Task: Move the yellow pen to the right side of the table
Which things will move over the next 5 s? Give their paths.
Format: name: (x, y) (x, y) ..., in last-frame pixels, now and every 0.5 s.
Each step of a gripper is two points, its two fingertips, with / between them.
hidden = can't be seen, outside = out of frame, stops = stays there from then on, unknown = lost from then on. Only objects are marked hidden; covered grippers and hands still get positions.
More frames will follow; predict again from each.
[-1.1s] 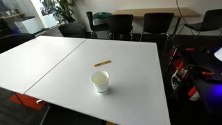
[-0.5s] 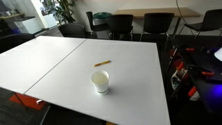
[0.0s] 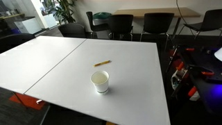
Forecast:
gripper: outside outside/(135, 6) (118, 17)/(123, 23) (117, 21)/(122, 28) (114, 23)/(120, 30) (106, 34)/(111, 41) (104, 45)/(109, 52) (103, 50)/(107, 56) (100, 54)/(104, 60) (99, 57)/(103, 64) (102, 62)/(105, 68)

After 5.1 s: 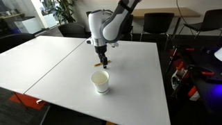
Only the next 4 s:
yellow pen: (103, 63) (101, 58) (99, 53) (98, 47) (102, 36) (107, 36) (110, 41) (111, 48) (109, 50)
gripper: (102, 62)/(105, 68) (102, 64)/(103, 66) (100, 63)/(101, 63) (98, 47)/(98, 48) (102, 36)/(102, 36) (108, 36)/(107, 37) (110, 41)/(110, 41) (111, 42)/(109, 43) (109, 38)/(106, 41)

